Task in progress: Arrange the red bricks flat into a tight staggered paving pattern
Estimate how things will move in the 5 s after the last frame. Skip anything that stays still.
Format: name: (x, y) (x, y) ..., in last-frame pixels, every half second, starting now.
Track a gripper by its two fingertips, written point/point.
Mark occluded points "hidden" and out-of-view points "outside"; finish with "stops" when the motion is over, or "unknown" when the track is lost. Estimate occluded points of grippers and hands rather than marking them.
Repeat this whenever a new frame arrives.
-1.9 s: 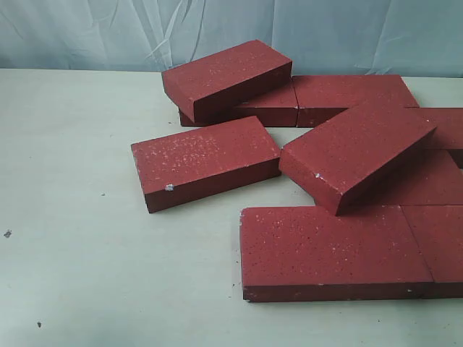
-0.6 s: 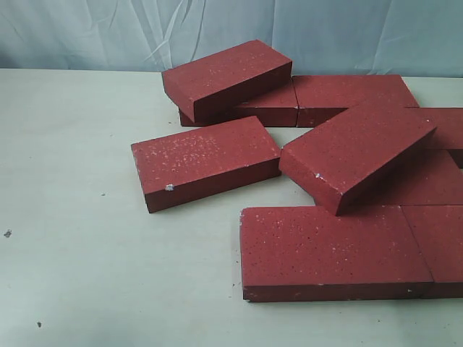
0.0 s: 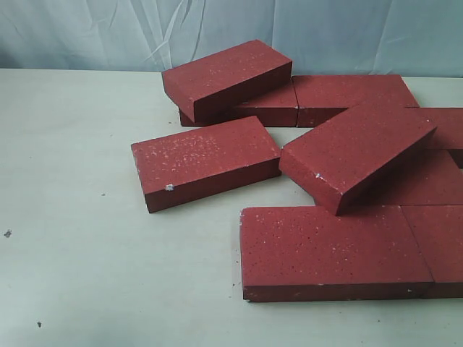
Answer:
red brick with white chip: (207, 163) (207, 163) (207, 163) (207, 163) (207, 163) (207, 163) (207, 163) (207, 163) (203, 162) (177, 167) (170, 168)
red brick: (357, 153) (357, 153) (357, 153) (357, 153) (357, 153) (357, 153) (357, 153) (326, 164) (271, 180) (191, 237) (132, 281)
robot's right gripper: outside outside outside outside (419, 89)/(419, 89) (437, 90)/(437, 90) (419, 110)/(419, 110) (383, 133)/(383, 133) (335, 131)/(335, 131) (245, 156)/(245, 156) (183, 187)/(183, 187)

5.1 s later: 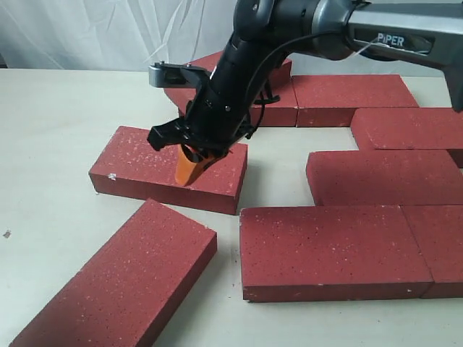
red brick with white chip: (170, 168) (170, 168) (170, 168) (170, 168) (177, 158) (178, 156) (179, 154) stops
red brick: (122, 289) (122, 289) (122, 289) (122, 283) (134, 260) (135, 256) (137, 253) stops
robot's right gripper: (179, 185)/(179, 185) (154, 199)/(154, 199) (119, 295)/(119, 295) (130, 285)/(130, 285) (149, 248)/(149, 248) (149, 242)/(149, 242) (135, 214)/(135, 214) (190, 170)/(190, 170) (219, 148)/(219, 148) (206, 173)/(206, 173) (217, 187)/(217, 187)

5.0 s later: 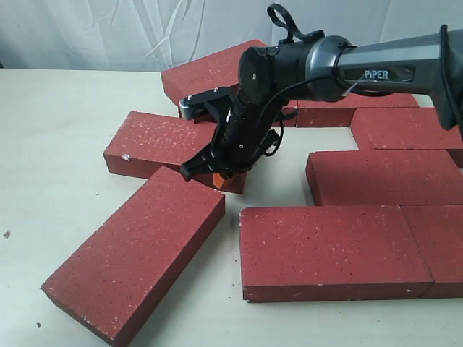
red brick with white chip: (179, 151) (180, 147) (181, 143) (183, 141) stops
robot's right gripper: (217, 187)/(217, 187) (224, 173)/(224, 173) (221, 174)/(221, 174) (222, 166)/(222, 166) (226, 160)/(226, 160) (220, 161)/(220, 161) (218, 159)/(218, 159) (224, 152)/(224, 152) (226, 152)/(226, 152) (226, 155)/(226, 155) (226, 156)/(226, 156)

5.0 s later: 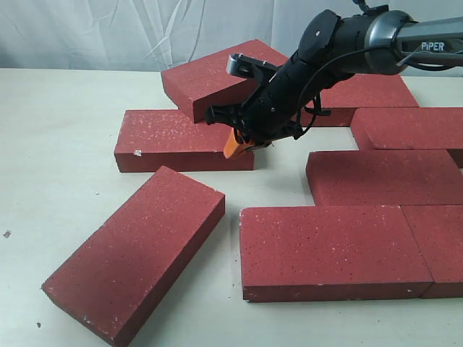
robot's left gripper: outside outside (61, 167)/(62, 167) (119, 176)/(119, 176) (122, 175)/(123, 175) (123, 166)/(123, 166) (123, 168)/(123, 168) (118, 161)/(118, 161) (60, 128)/(60, 128) (67, 123)/(68, 123) (118, 132)/(119, 132)
robot's right gripper: (226, 157)/(226, 157) (226, 158)/(226, 158) (230, 159)/(230, 159) (225, 159)/(225, 159) (226, 167)/(226, 167) (228, 160)/(228, 160) (229, 161)/(229, 161) (226, 140)/(226, 140) (304, 99)/(304, 99) (348, 136)/(348, 136) (358, 135)/(358, 135)

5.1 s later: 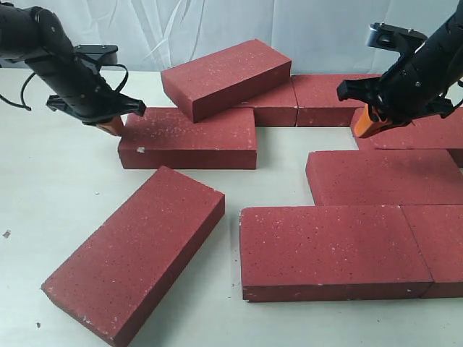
red brick with white chip: (189, 138) (229, 138) (250, 139) (268, 139) (285, 139) (301, 139) stops
robot's left gripper: (123, 133)/(123, 133) (161, 135)/(161, 135) (182, 135)/(182, 135) (202, 136)/(203, 136) (220, 134)/(220, 134) (241, 134)/(241, 134) (228, 128)/(228, 128) (199, 123)/(199, 123) (160, 146)/(161, 146) (133, 186)/(133, 186) (147, 255)/(148, 256)
robot's right gripper: (358, 135)/(358, 135) (358, 132)/(358, 132) (357, 131)/(357, 131) (355, 130)/(355, 130) (355, 127)/(355, 127) (355, 125)/(355, 125) (355, 125)/(355, 125) (354, 128)/(354, 128) (355, 136)/(355, 136) stops

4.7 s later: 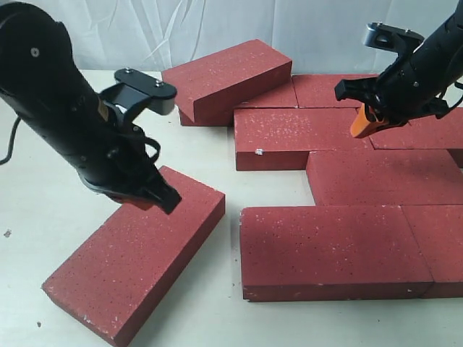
red brick: (137, 251) (137, 251) (137, 250) (130, 243) (116, 229) (102, 215) (102, 215) (107, 214) (119, 210) (129, 206) (129, 206)
robot's left gripper: (151, 204)/(152, 204) (153, 294)/(153, 294) (134, 327)/(135, 327) (84, 299)/(85, 299) (68, 234)/(68, 234) (77, 174)/(77, 174) (67, 175)/(67, 175) (86, 192)/(86, 192) (127, 190)/(127, 190) (130, 126)/(130, 127) (127, 172)/(127, 173)
robot's right gripper: (354, 134)/(354, 134) (354, 133)/(354, 133) (354, 131)/(354, 131) (354, 133)/(354, 133) (353, 134)/(353, 134) (353, 135)/(353, 135) (351, 135)/(351, 135) (351, 134)/(351, 134) (349, 128)/(349, 128) stops

